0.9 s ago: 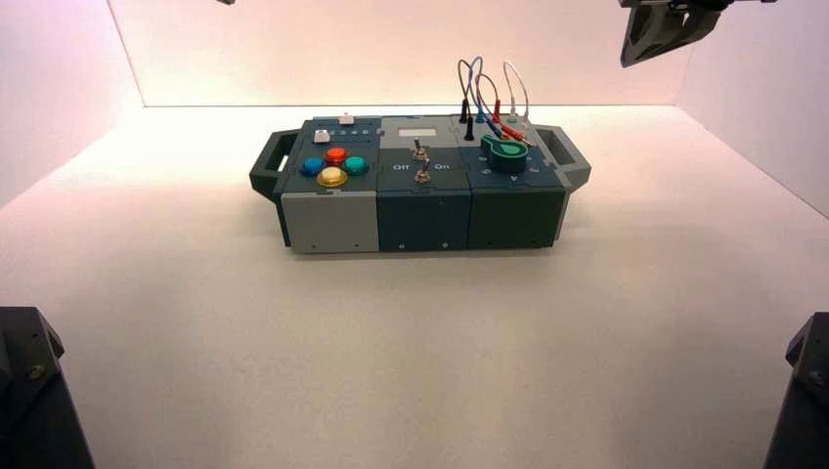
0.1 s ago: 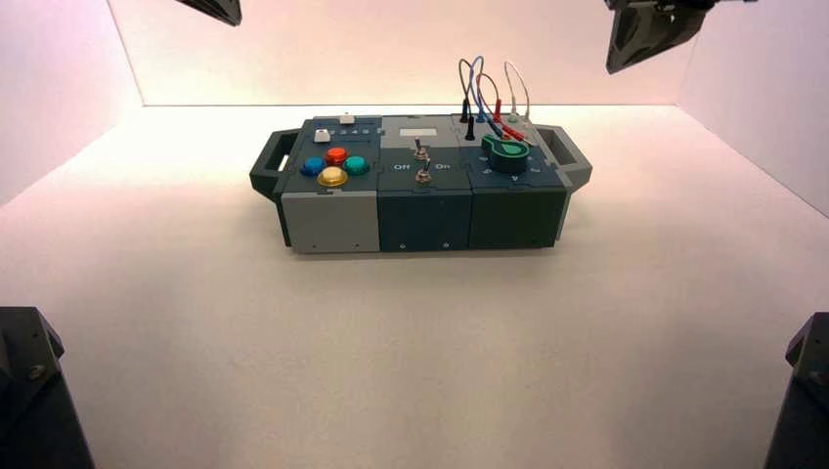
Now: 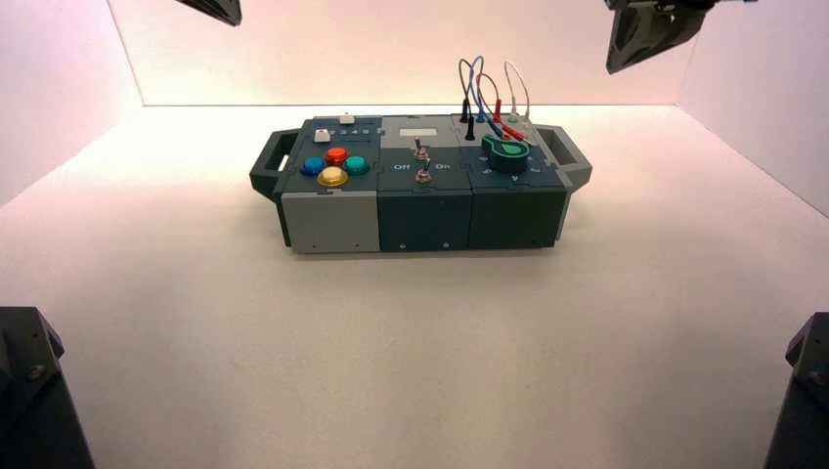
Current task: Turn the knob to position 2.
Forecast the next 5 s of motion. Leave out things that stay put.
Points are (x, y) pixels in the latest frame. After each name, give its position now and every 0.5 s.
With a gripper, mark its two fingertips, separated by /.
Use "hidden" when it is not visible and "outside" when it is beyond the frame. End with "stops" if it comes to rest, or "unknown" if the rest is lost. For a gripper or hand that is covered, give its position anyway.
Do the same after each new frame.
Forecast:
robot's left gripper: (236, 5)/(236, 5) (266, 6)/(266, 6) (304, 29)/(304, 29) (308, 32)/(308, 32) (308, 37)/(308, 37) (306, 40)/(306, 40) stops
robot's right gripper: (628, 47)/(628, 47) (601, 37)/(601, 37) (574, 23)/(574, 23) (535, 55)/(535, 55) (509, 78)/(510, 78) (491, 107)/(492, 107) (483, 124)/(483, 124) (473, 129)/(473, 129) (481, 129)/(482, 129) (492, 125)/(493, 125) (500, 124)/(500, 124)

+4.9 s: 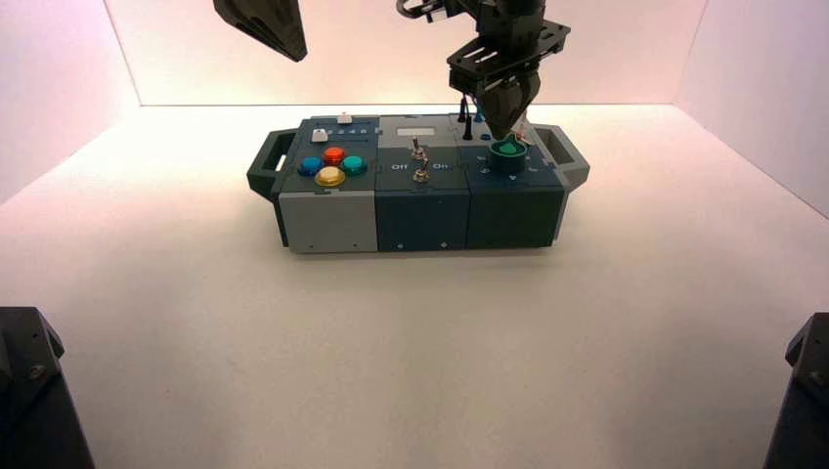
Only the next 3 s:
robot's right gripper: (498, 124)/(499, 124) (504, 125)/(505, 125) (514, 126)/(514, 126) (515, 124)/(515, 124) (526, 99)/(526, 99) (528, 77)/(529, 77) (566, 88)/(566, 88)

